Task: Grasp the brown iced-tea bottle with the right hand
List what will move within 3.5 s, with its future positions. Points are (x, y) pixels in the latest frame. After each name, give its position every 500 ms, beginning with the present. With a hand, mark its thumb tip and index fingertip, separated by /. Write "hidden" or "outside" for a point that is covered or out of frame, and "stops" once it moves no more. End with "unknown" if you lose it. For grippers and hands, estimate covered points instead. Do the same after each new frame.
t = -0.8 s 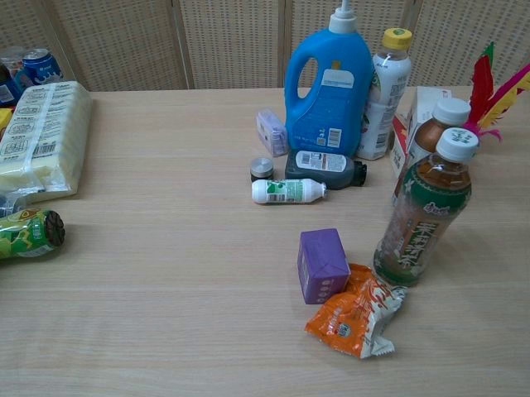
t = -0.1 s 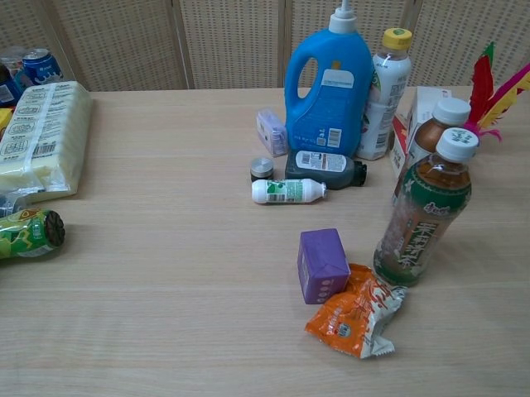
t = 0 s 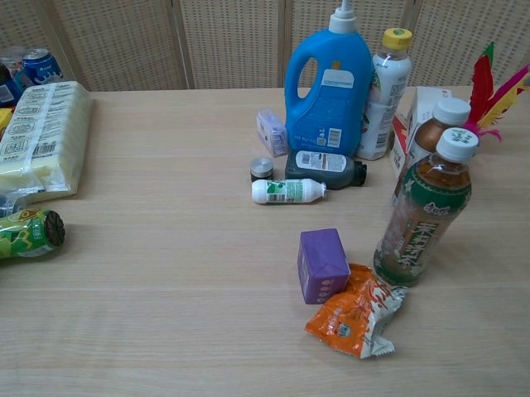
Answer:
iced-tea bottle with green label: (425, 210) (425, 210) (425, 210) (420, 209) (417, 209) (423, 204) (449, 172) (484, 128)
right robot hand: outside (526, 221)/(474, 138) (487, 231)/(443, 144) (448, 236)/(413, 154) (415, 242)/(386, 165) (406, 238)/(384, 169) (429, 197)/(423, 138) (469, 152)/(462, 99)

